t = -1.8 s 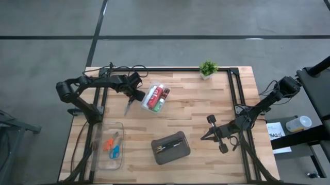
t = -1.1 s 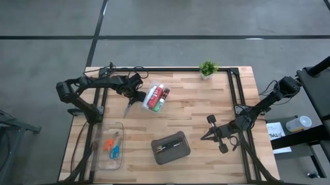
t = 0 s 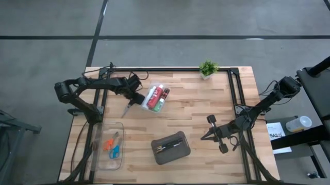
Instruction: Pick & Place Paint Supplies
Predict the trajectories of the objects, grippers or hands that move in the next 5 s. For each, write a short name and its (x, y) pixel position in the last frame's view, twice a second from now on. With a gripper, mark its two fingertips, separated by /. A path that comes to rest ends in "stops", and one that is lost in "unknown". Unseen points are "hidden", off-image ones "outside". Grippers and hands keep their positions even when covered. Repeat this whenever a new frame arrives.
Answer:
red and black handled scissors: (129, 106) (127, 106) (128, 106) (131, 105) (132, 104) (131, 104) (130, 102) (129, 100) (129, 106) (123, 125) (110, 146)
robot's left gripper: (134, 98)/(137, 100) (131, 99)/(134, 101) (133, 97)/(136, 99) (132, 97)/(135, 98) (132, 97)/(135, 97) (130, 97)/(133, 97) (130, 95)/(133, 95) (129, 87)/(131, 87) (131, 93)/(133, 94) (124, 114)/(127, 115) (113, 136)/(116, 136)

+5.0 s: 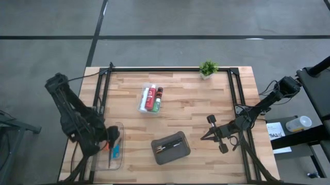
robot's left gripper: (113, 136)/(116, 136) (108, 140)/(112, 140) (108, 142)/(111, 142) (109, 142)/(112, 142) (108, 142)/(115, 141) (108, 142)/(115, 142) (118, 136)/(122, 136) (130, 118)/(131, 119) (155, 116)/(155, 116) (163, 124)/(163, 124) (159, 115)/(159, 115)

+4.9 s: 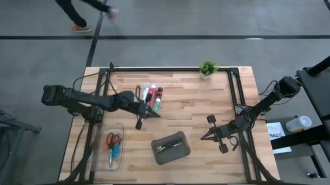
robot's left gripper: (160, 118)/(160, 118) (143, 112)/(143, 112) (132, 113)/(132, 115) (127, 114)/(127, 115) (129, 115)/(129, 116) stops
robot's right gripper: (201, 139)/(201, 139) (201, 139)/(201, 139) (201, 139)/(201, 139) (201, 139)/(201, 139) (201, 139)/(201, 139) (201, 139)/(201, 139) (201, 139)/(201, 139) (202, 134)/(202, 134) (205, 126)/(205, 126) (204, 114)/(204, 114) (210, 106)/(210, 106)

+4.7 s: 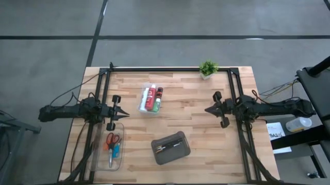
robot's right gripper: (205, 110)/(205, 110) (213, 104)/(213, 104) (214, 104)/(214, 104) (209, 108)/(209, 108) stops

